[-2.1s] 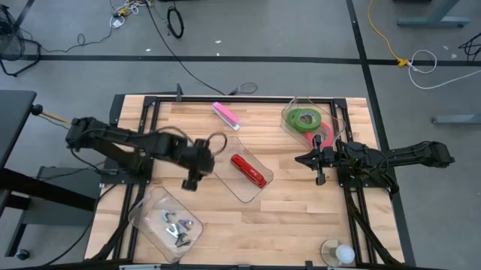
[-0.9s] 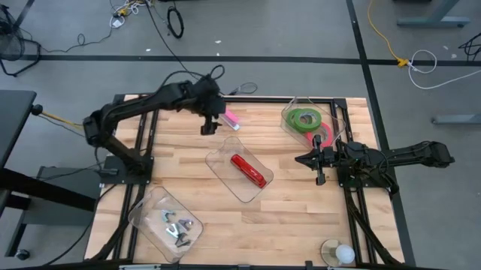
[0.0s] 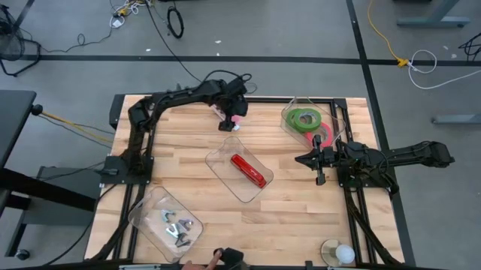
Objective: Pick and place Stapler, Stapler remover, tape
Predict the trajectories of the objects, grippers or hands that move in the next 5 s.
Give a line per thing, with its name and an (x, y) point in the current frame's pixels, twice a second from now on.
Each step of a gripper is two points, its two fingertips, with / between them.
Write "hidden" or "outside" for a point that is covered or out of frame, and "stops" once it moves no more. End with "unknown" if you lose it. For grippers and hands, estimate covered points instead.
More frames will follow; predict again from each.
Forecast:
pink and white stapler: (226, 116) (226, 116) (226, 116) (226, 117) (224, 115) (225, 111) (230, 108) (234, 105) (236, 129) (238, 153) (240, 177)
robot's left gripper: (239, 110)/(235, 126) (236, 112)/(230, 126) (235, 114)/(229, 127) (232, 115)/(229, 123) (231, 114)/(229, 120) (231, 102)/(229, 109) (238, 91)/(237, 99) (240, 101)/(238, 109) (249, 132)/(246, 139) (247, 158)/(243, 166) (247, 173)/(242, 179)

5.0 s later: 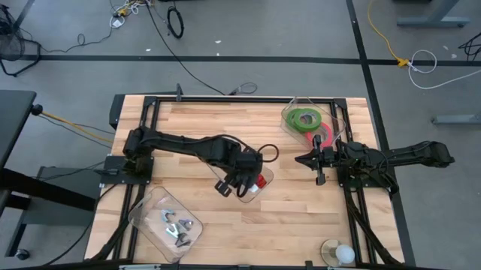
robot's left gripper: (247, 173)/(242, 179) (246, 177)/(241, 183) (239, 176)/(234, 181) (240, 176)/(235, 182) (241, 174)/(234, 182) (239, 171)/(236, 178) (243, 177)/(242, 181) (248, 177)/(248, 177) (249, 178)/(249, 178) (248, 182)/(248, 182) (229, 170)/(229, 170)

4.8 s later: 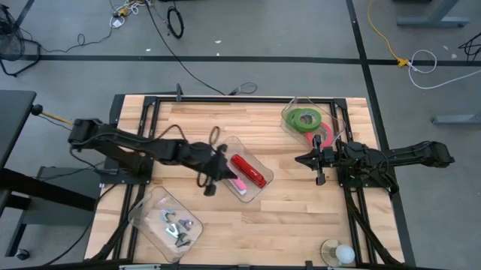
robot's left gripper: (238, 178)/(238, 178) (216, 163)/(216, 163) (203, 162)/(203, 162) (196, 165)/(196, 165) (192, 163)/(192, 163) (188, 163)/(188, 163) (187, 164)/(187, 164) stops

